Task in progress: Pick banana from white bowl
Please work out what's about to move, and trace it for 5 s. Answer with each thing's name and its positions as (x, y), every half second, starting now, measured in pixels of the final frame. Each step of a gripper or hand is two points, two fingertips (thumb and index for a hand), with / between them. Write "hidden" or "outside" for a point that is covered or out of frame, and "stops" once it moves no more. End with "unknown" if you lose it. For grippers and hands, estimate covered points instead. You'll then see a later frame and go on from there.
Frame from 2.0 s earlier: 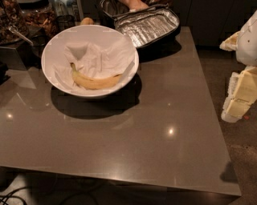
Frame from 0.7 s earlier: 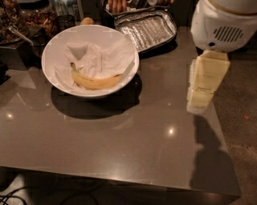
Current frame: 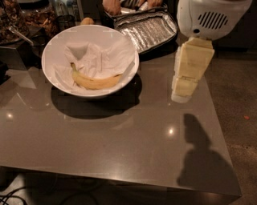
foil-lined black cooler bag: (139, 26) (139, 25) (140, 23) (139, 25) (139, 24) (139, 22) stops
robot gripper: (180, 100)/(185, 32) (151, 89)/(154, 22) (131, 79)/(133, 14) (117, 70)/(120, 8) (105, 65)/(108, 6) (99, 63)/(101, 9) (100, 61)/(104, 14) (97, 64)/(101, 20) (96, 68)/(97, 26) (95, 71)/(95, 32) (95, 75)/(95, 37)
human hand on the left: (120, 12)/(117, 18) (119, 13)/(115, 19) outside outside outside outside (145, 4)/(141, 9) (139, 4)/(136, 9) (129, 8)/(126, 14) (122, 11)/(119, 17) outside
human hand on the right: (138, 6)/(149, 9) (139, 8)/(149, 7) outside outside outside (130, 3)/(135, 6) outside outside outside outside outside

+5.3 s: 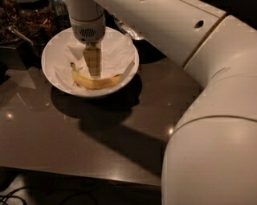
robot gripper: (95, 77)/(95, 40) (95, 80)/(95, 44) (95, 84)/(95, 49) (96, 88)/(96, 61) (97, 88)/(96, 72) (97, 88)/(96, 76) (98, 89)/(97, 77) (99, 89)/(98, 77) (99, 90)/(98, 76) (98, 92)/(97, 76) (102, 102)/(102, 83)
human hand on the right: outside (169, 1)/(173, 4) outside (167, 7)/(172, 11) (177, 12)/(182, 19) (190, 7)/(192, 14) outside outside outside outside outside

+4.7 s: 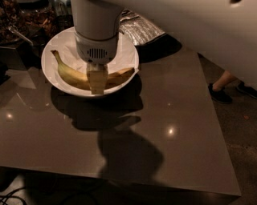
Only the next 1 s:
yellow banana: (91, 78) (93, 89) (92, 98)
robot gripper: (98, 93)/(97, 76) (102, 106)/(102, 86) (100, 117)/(101, 95)

